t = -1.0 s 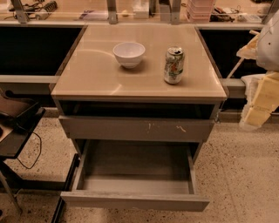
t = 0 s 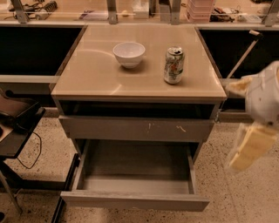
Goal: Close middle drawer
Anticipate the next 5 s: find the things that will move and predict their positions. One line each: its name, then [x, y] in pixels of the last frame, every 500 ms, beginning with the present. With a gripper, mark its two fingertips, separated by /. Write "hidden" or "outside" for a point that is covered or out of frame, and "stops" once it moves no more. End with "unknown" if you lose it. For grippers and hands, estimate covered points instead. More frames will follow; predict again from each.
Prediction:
gray drawer: [136, 176] [136, 176] [136, 176] [136, 176] [136, 176] [136, 176] [136, 176] [136, 176] [136, 176] [136, 173] [136, 169]
robot gripper: [226, 87]/[229, 170] [205, 123]/[201, 203] [186, 162]/[180, 221] [189, 171]/[183, 221] [194, 186]/[187, 221] [199, 204]/[191, 221] [197, 214]/[189, 221] [194, 220]/[186, 221] [190, 221]/[181, 221] [180, 207]/[171, 221] [176, 200]/[168, 221]

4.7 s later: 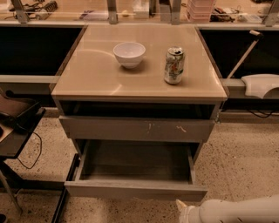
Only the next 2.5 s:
gray drawer: [136, 169] [136, 169] [136, 166] [136, 163] [136, 159] [136, 154]
robot gripper: [177, 200]/[168, 221] [176, 199]/[168, 221] [177, 193]/[167, 221] [175, 189]/[168, 221] [173, 182]/[166, 219] [170, 175]/[163, 213]

